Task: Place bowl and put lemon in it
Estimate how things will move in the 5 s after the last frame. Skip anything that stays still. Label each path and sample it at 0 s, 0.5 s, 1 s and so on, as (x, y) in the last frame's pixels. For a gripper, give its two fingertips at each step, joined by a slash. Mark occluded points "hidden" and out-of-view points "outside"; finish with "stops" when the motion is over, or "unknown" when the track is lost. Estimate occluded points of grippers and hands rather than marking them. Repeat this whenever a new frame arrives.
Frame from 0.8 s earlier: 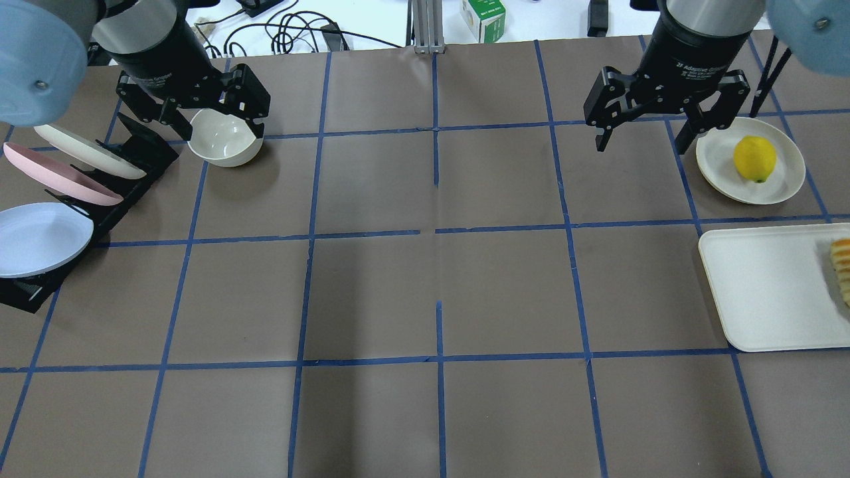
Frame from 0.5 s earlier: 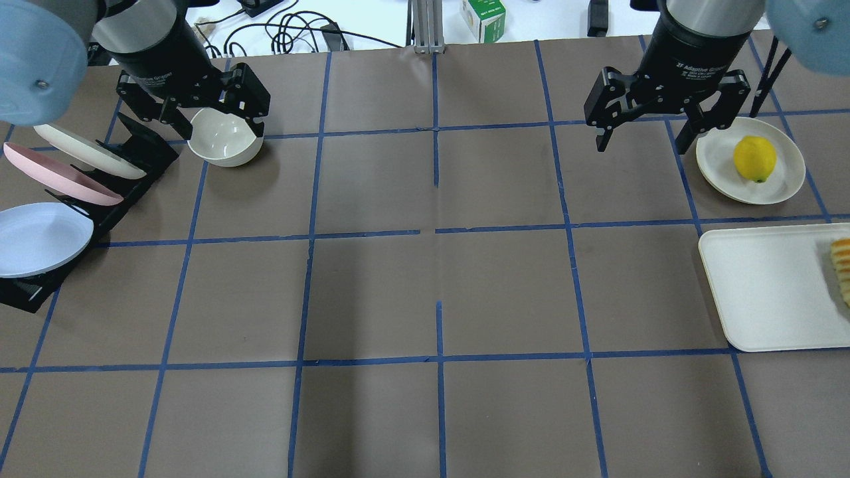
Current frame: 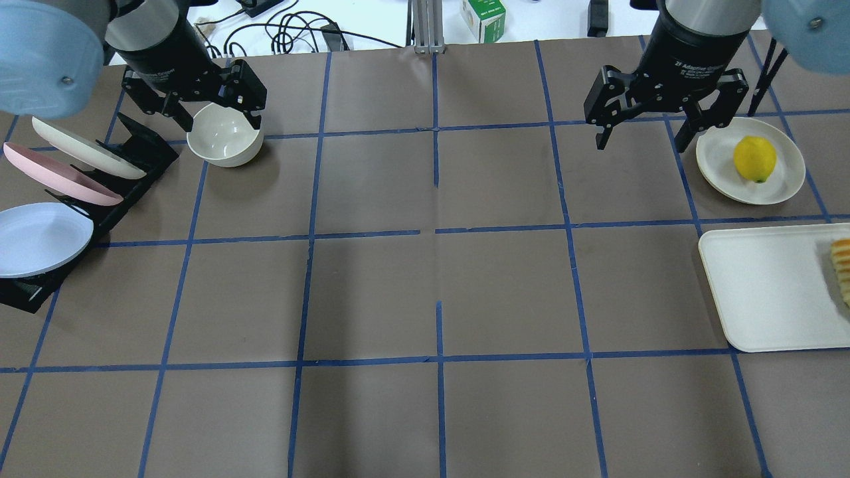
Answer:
white bowl: (224, 134) (224, 134) (224, 134) (224, 134) (224, 134) (224, 134) (236, 127) (261, 123) (333, 146) (421, 188) (443, 206)
yellow lemon: (754, 158) (754, 158) (754, 158) (754, 158) (754, 158) (754, 158) (754, 158) (761, 158) (776, 145) (720, 124) (658, 121)
robot's left gripper: (193, 128)/(256, 125) (190, 98)/(243, 98) (172, 109)/(217, 107) (173, 126)/(215, 124) (188, 141)/(226, 138) (201, 143)/(222, 141) (209, 136)/(209, 136) (240, 131)/(240, 131) (326, 165)/(326, 165) (405, 200)/(405, 200) (405, 222)/(405, 222)
robot's right gripper: (602, 145)/(674, 148) (642, 124)/(708, 130) (713, 119)/(771, 123) (731, 126)/(785, 127) (740, 137)/(790, 134) (733, 149)/(780, 145) (729, 154)/(776, 150) (747, 154)/(780, 151) (753, 133)/(790, 133) (688, 115)/(726, 117) (656, 109)/(694, 110)

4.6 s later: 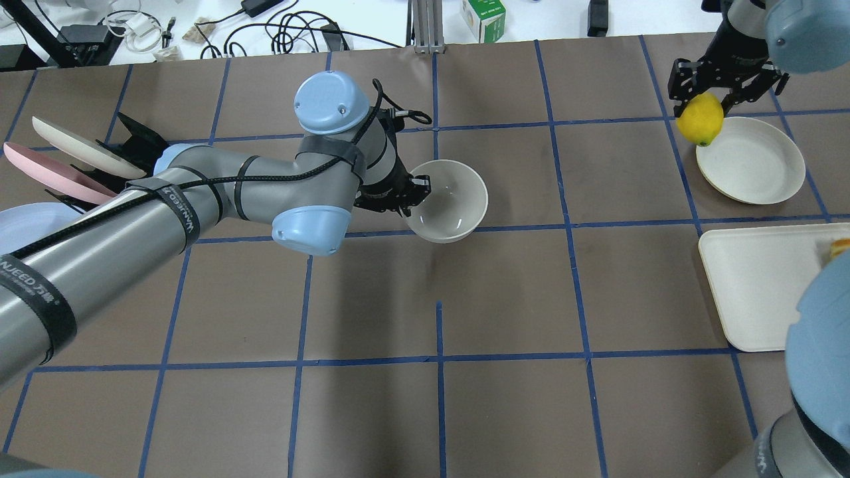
white bowl: (445, 200) (443, 209) (441, 217) stops
yellow lemon: (700, 118) (643, 121) (585, 125) (527, 144) (469, 176) (445, 198) (441, 216) (439, 230) stops
robot's left gripper: (406, 209)/(406, 209) (402, 224)/(409, 223) (373, 205)/(410, 198) (298, 159)/(351, 153) (226, 144)/(289, 143) (215, 149)/(279, 147) stops
robot's right gripper: (679, 114)/(718, 115) (643, 108)/(681, 108) (574, 113)/(613, 114) (503, 138)/(541, 140) (446, 172)/(481, 176) (428, 194)/(462, 199) (429, 209)/(462, 214) (425, 192)/(473, 199) (469, 157)/(522, 165) (551, 133)/(613, 142) (579, 148)/(646, 155)

